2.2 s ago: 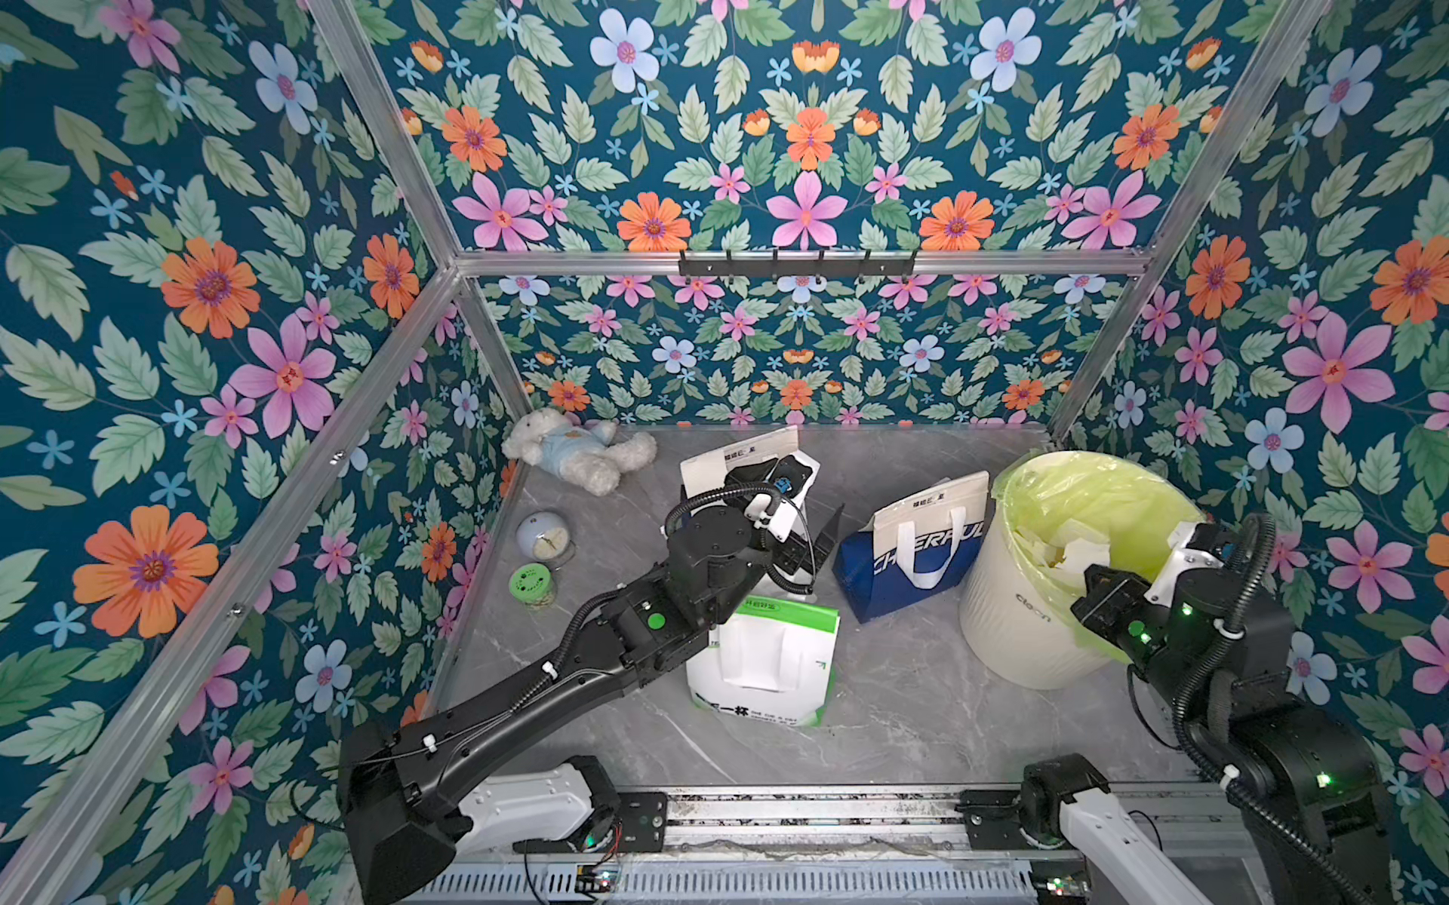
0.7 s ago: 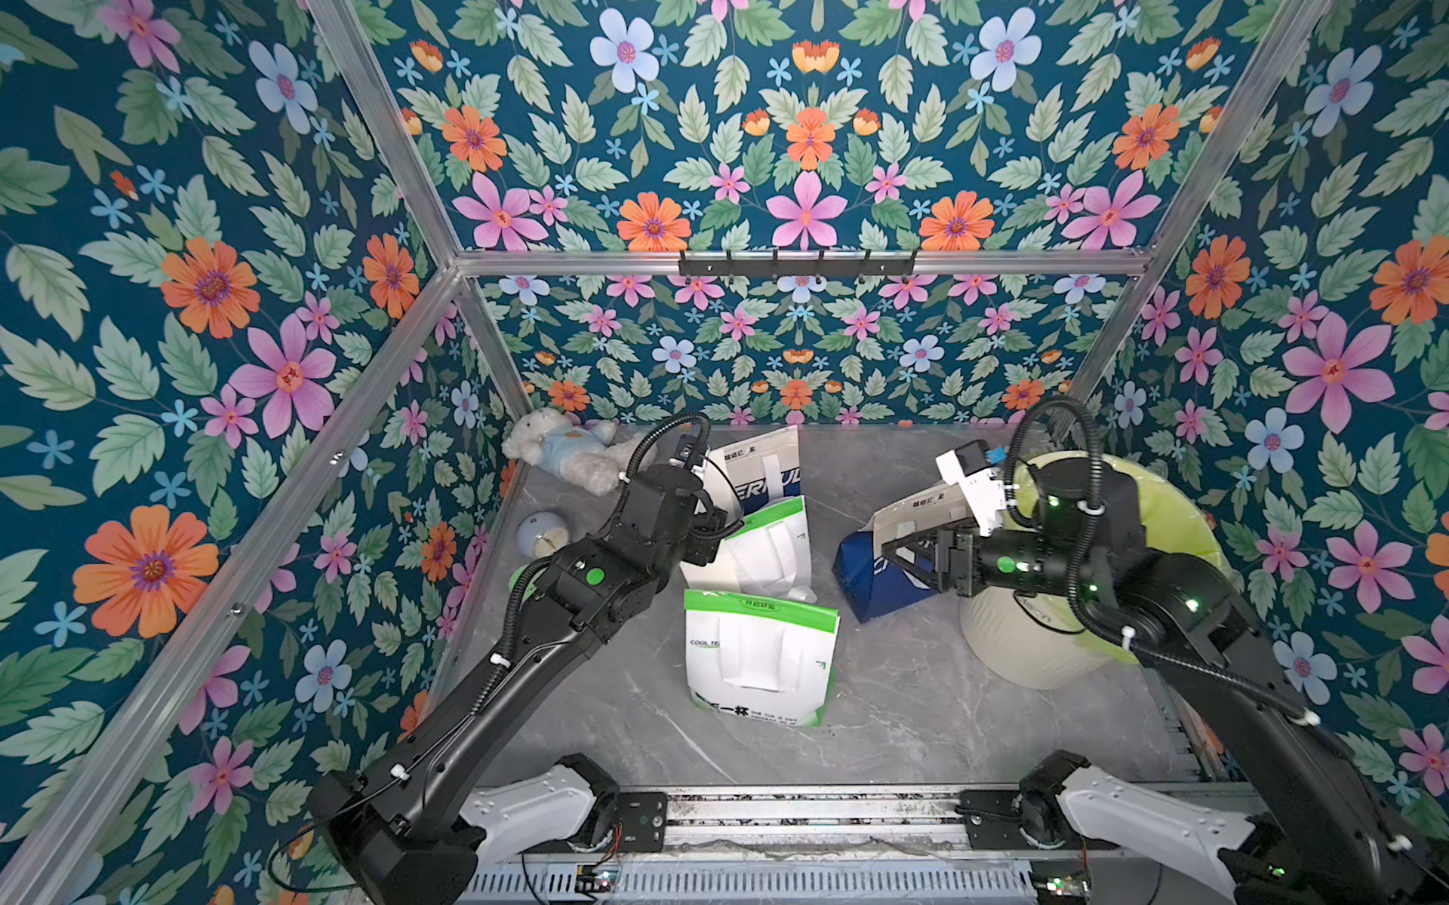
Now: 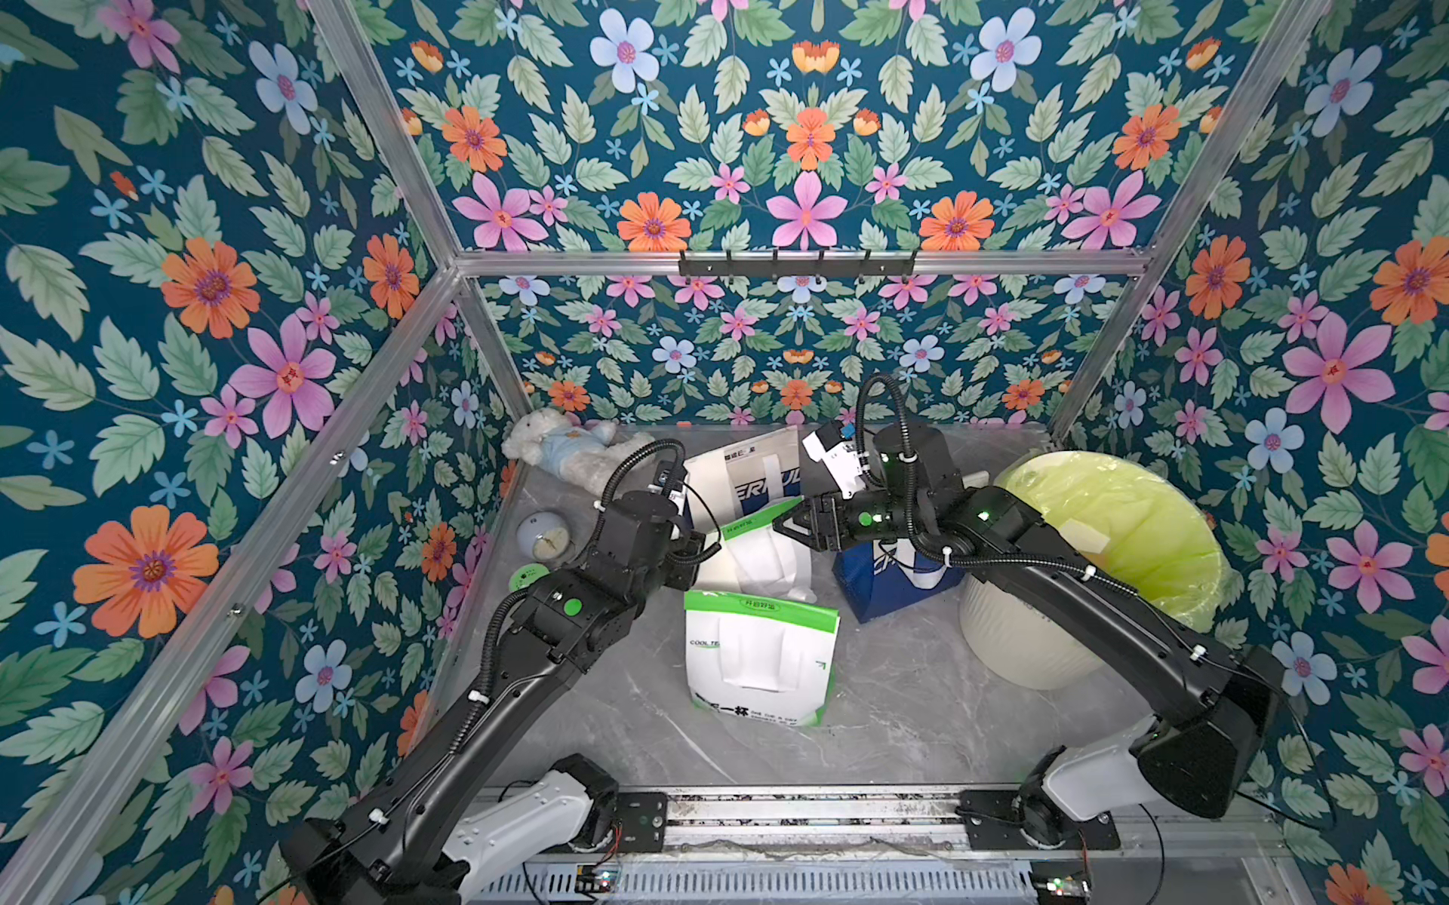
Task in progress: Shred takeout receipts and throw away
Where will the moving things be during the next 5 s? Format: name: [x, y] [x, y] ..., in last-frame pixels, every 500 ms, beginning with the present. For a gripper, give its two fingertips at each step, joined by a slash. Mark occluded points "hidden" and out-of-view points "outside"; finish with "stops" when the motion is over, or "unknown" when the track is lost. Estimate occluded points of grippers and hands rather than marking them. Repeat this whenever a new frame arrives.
robot's left gripper: [659, 524]/[698, 535] [660, 523]/[707, 539] [671, 539]/[706, 561] [676, 554]/[701, 576] [661, 535]/[692, 560] [672, 536]/[696, 557] [685, 539]/[706, 563] [660, 530]/[693, 560] [683, 527]/[711, 562] [702, 519]/[726, 551] [714, 534]/[723, 547]
robot's right gripper: [776, 524]/[794, 518] [747, 530]/[763, 524] [740, 534]/[756, 526] [731, 535]/[747, 526] [712, 536]/[728, 526] [701, 530]/[718, 520] [693, 524]/[698, 521] [715, 516]/[716, 516] stops

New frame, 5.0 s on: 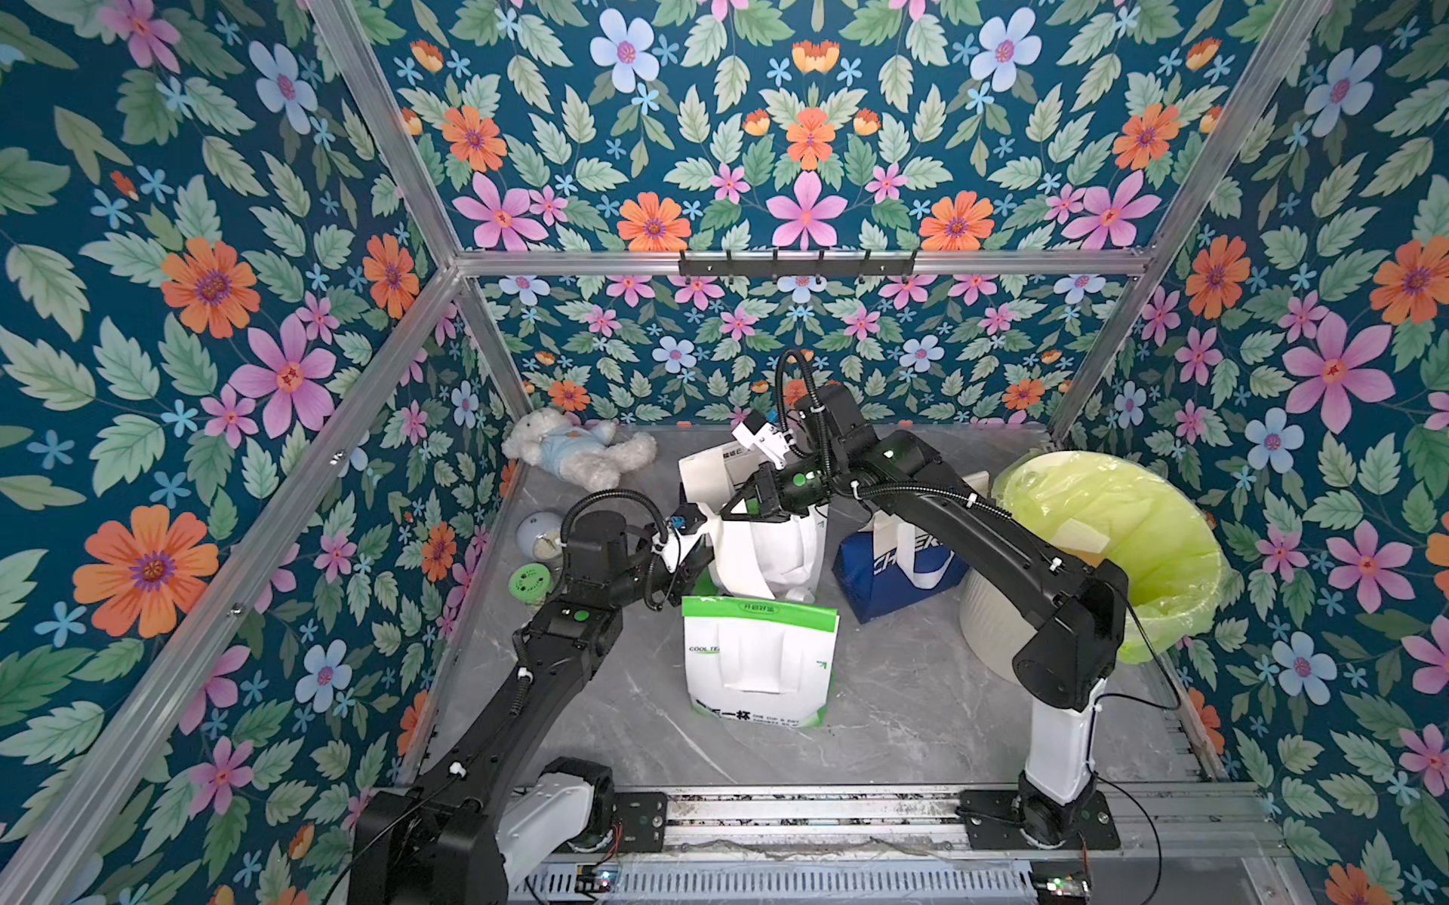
white paper receipt: [736, 559] [737, 560] [754, 564] [794, 570] [834, 576] [859, 581] [860, 584] [860, 580] [859, 573] [860, 571] [859, 555]
robot's left gripper: [714, 534]/[723, 547] [719, 539]/[720, 540] [710, 525]/[713, 527] [664, 466]/[716, 507] [813, 484]/[829, 555] [861, 529]/[864, 564] [859, 538]/[860, 556] [859, 544]/[859, 545] stops
robot's right gripper: [723, 514]/[724, 514] [722, 526]/[723, 526] [750, 524]/[750, 524] [830, 532]/[831, 531] [862, 545]/[862, 545] [860, 552]/[860, 551] [867, 548]/[868, 548] [868, 547]/[869, 547] [865, 544]/[873, 536] [862, 545]/[864, 543] [856, 562]/[874, 544]

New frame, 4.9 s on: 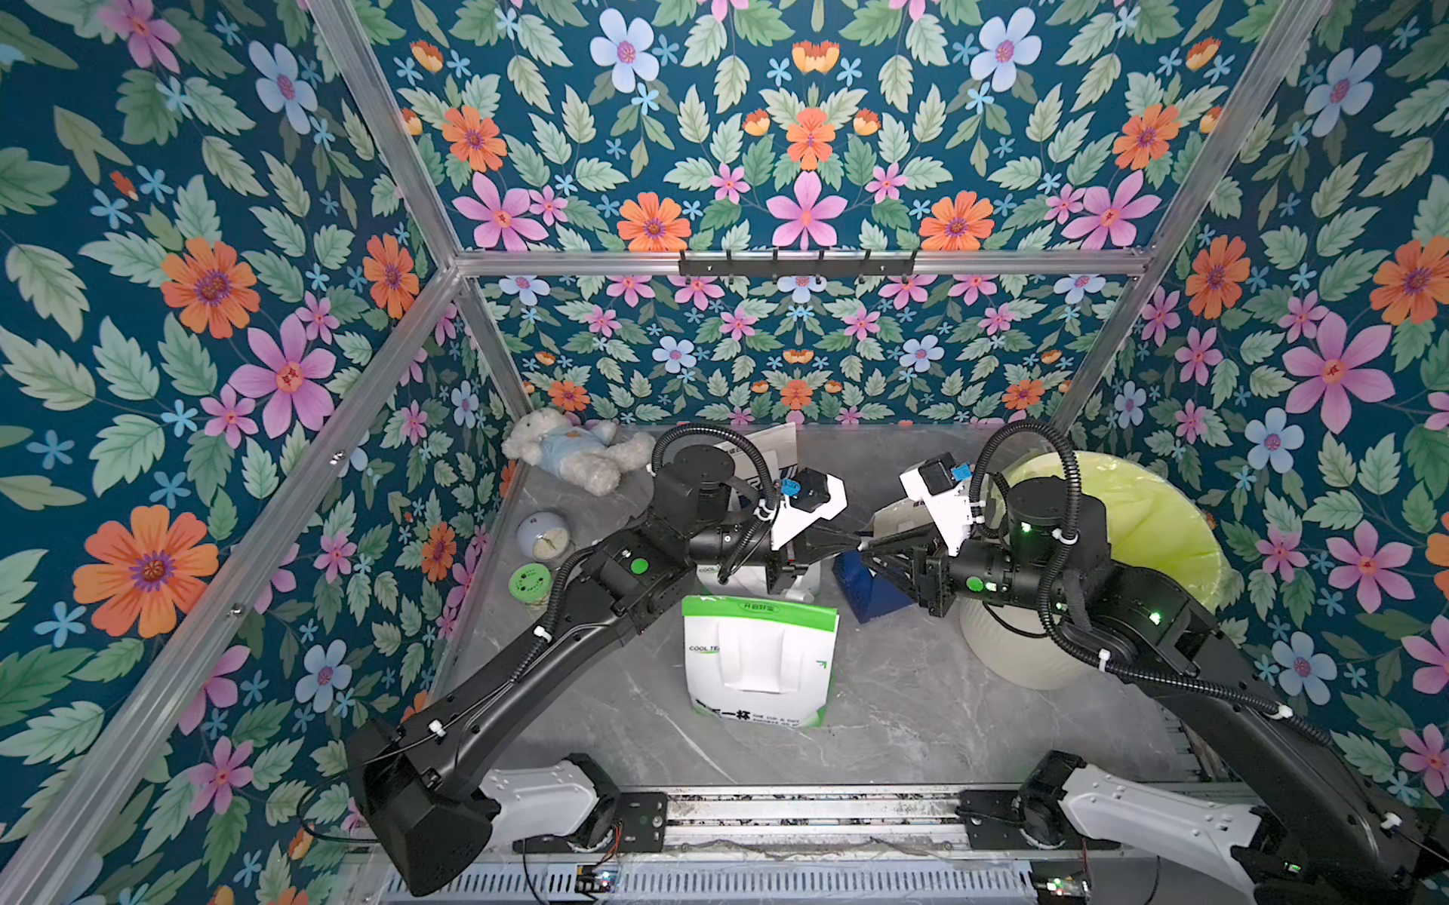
white paper receipt: [860, 550] [854, 569] [858, 575] [875, 559] [928, 554] [991, 588] [1010, 661] [1012, 701] [1016, 693] [1021, 684] [984, 657]
robot's left gripper: [860, 543]/[860, 543] [860, 544]/[860, 544] [857, 544]/[857, 544] [849, 549]/[849, 549] [842, 548]/[842, 548] [854, 525]/[854, 525] [985, 449]/[985, 449] [1088, 465]/[1088, 466] [1049, 454]/[1093, 507] [1034, 432]/[1082, 491] [953, 474]/[973, 531]
robot's right gripper: [861, 556]/[868, 549] [861, 559]/[876, 544] [869, 540]/[870, 540] [896, 524]/[896, 524] [967, 520]/[968, 520] [1067, 548]/[1067, 548] [1025, 626]/[1026, 626] [1034, 670]/[1035, 669] [1032, 667]/[1033, 667] [1043, 652]/[1044, 652] [971, 590]/[972, 589]

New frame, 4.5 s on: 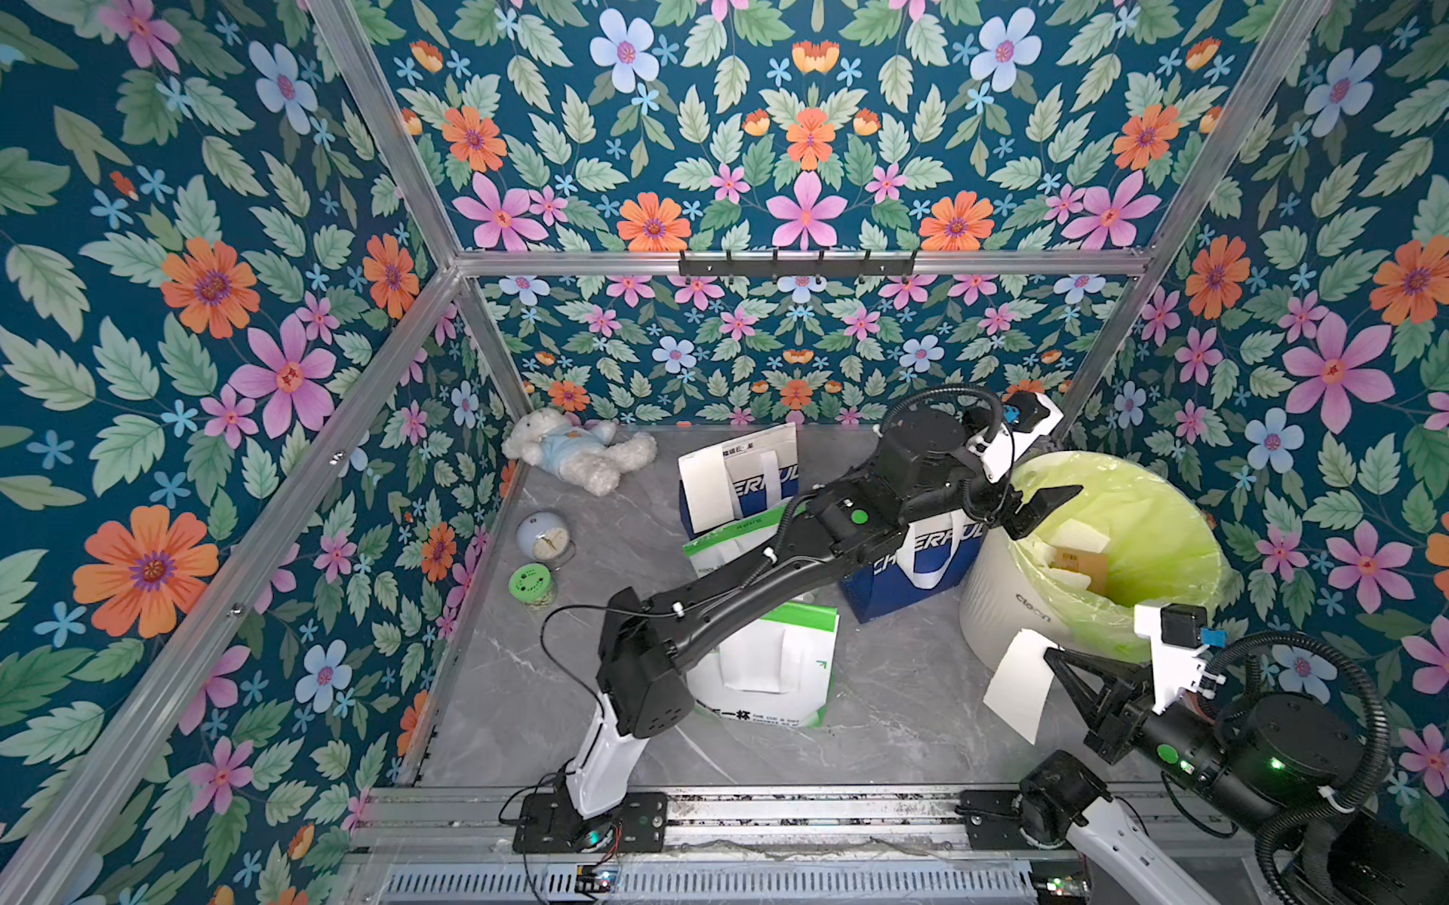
white paper receipt: [1021, 683] [981, 655] [941, 626] [901, 597] [899, 594] [898, 589] [897, 584] [897, 586] stops
robot's left gripper: [1029, 426]/[1077, 486] [948, 480]/[967, 535] [900, 517]/[901, 570] [906, 542]/[903, 567] [905, 537]/[905, 551] [908, 545]/[908, 545] stops
robot's right gripper: [1042, 650]/[1043, 649] [964, 587]/[965, 586] [922, 564]/[923, 564] [918, 559]/[919, 558] [916, 557]/[917, 556] [917, 557]/[931, 542] [914, 556]/[918, 549] stops

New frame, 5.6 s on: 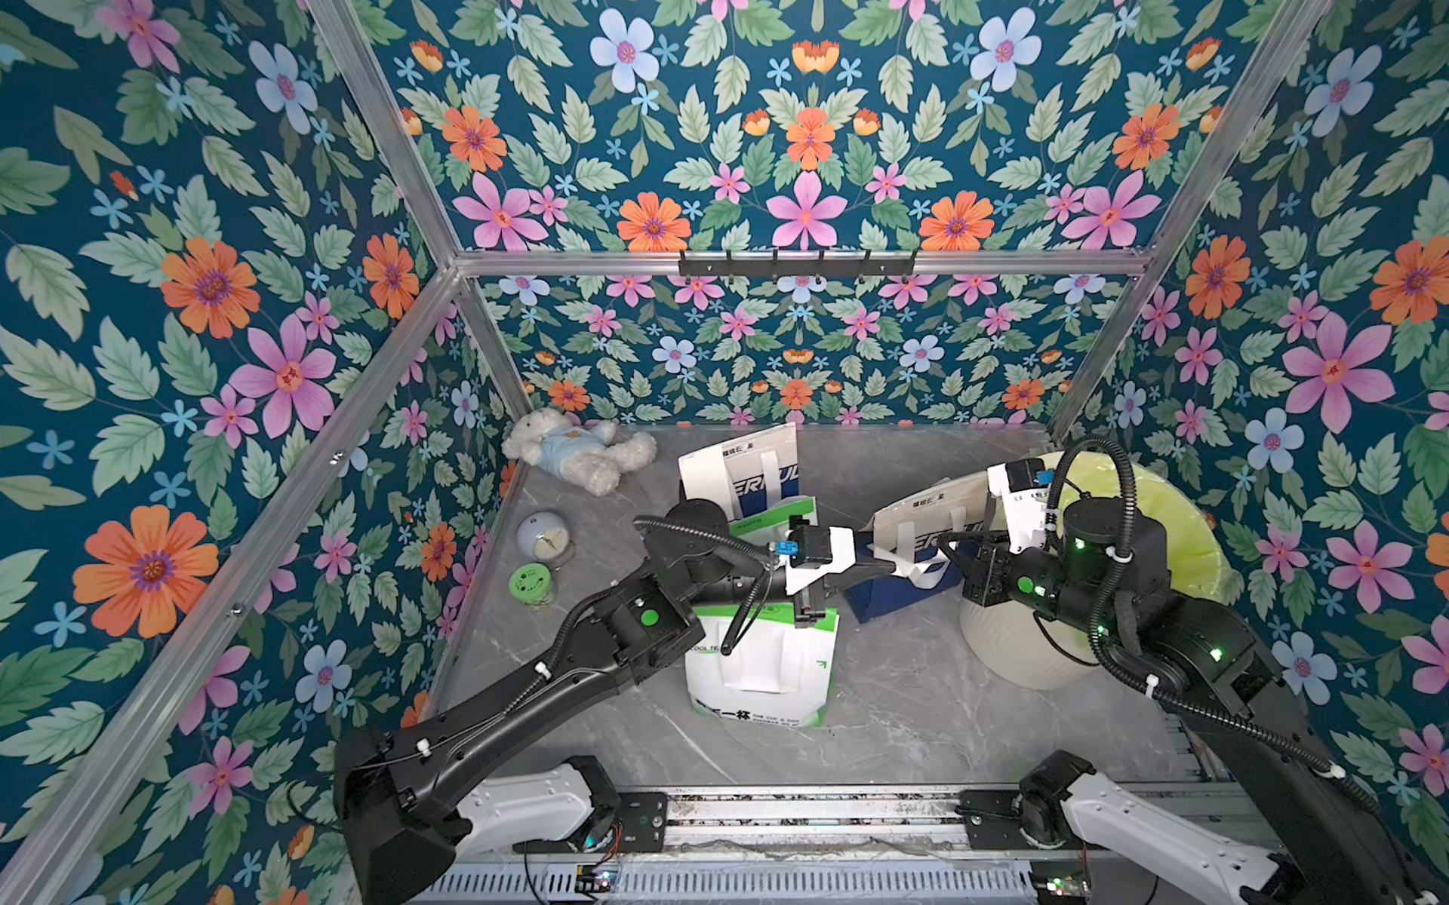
white paper receipt: [899, 563] [841, 509] [846, 512] [856, 522] [865, 532] [883, 533] [895, 530] [903, 529] [903, 538] [917, 584] [920, 590]
robot's left gripper: [893, 565]/[893, 565] [829, 487]/[829, 487] [837, 479]/[837, 479] [855, 489]/[855, 489] [864, 497]/[864, 497] [870, 495]/[870, 495] [863, 487]/[863, 487] [864, 477]/[864, 477] [860, 437]/[893, 510] [905, 508]/[905, 559] [910, 552]/[908, 574]
robot's right gripper: [939, 540]/[940, 540] [1044, 533]/[1045, 533] [1163, 508]/[1164, 508] [1081, 506]/[1082, 506] [1034, 527]/[1085, 541] [935, 535]/[958, 527] [920, 524]/[924, 507] [910, 529]/[910, 524] [916, 536]/[916, 535] [921, 579]/[921, 577] [921, 582]/[921, 581]

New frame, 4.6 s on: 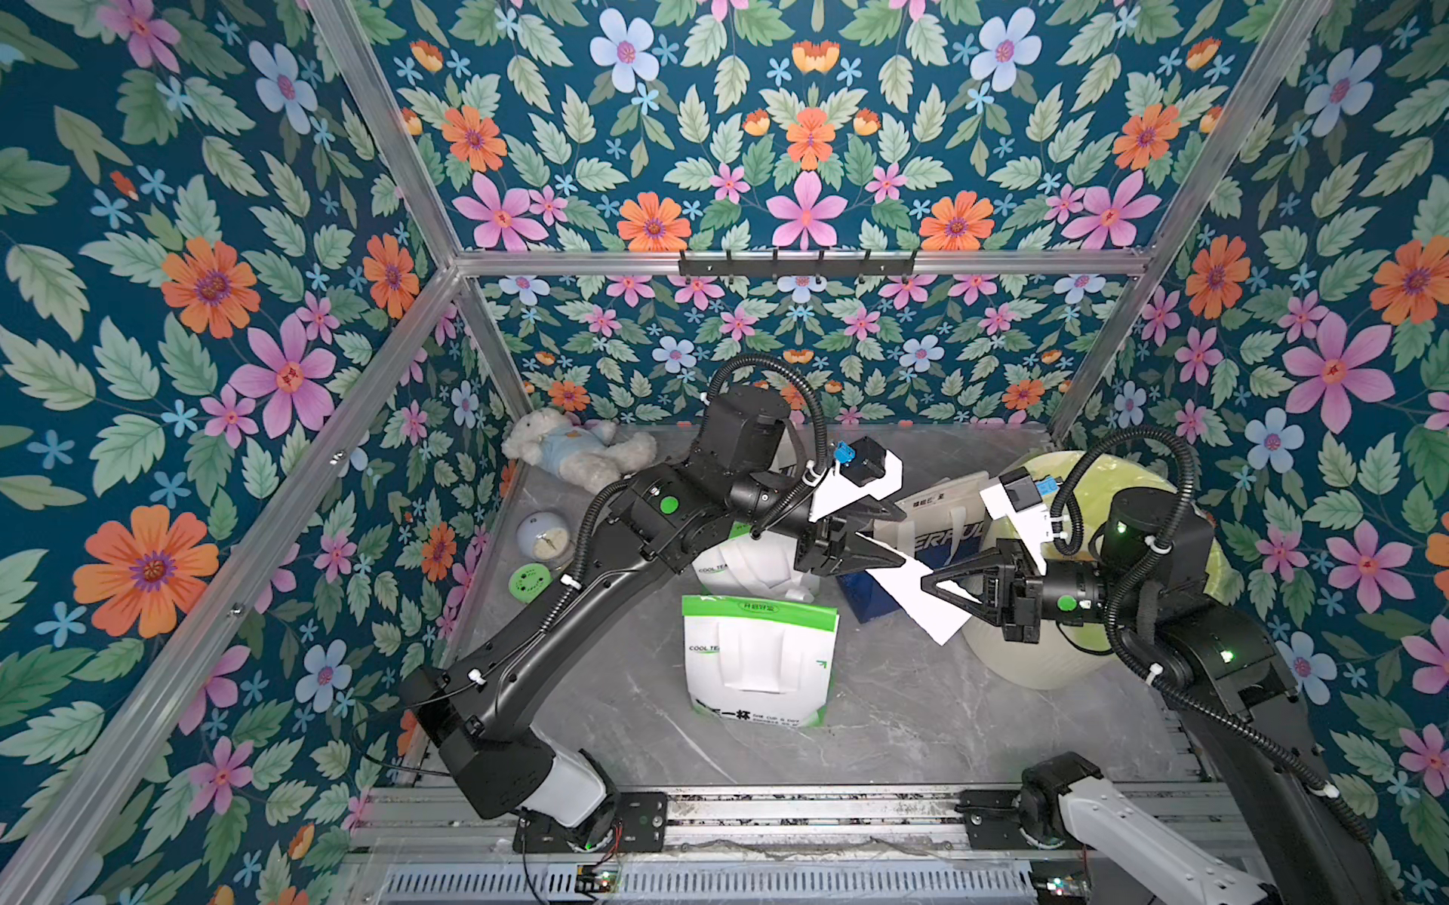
robot's left gripper: [905, 519]/[904, 561] [911, 556]/[910, 574] stops
robot's right gripper: [922, 581]/[922, 580] [921, 581]/[921, 581] [924, 581]/[926, 573] [921, 562]/[922, 553] [918, 551]/[919, 550] stops

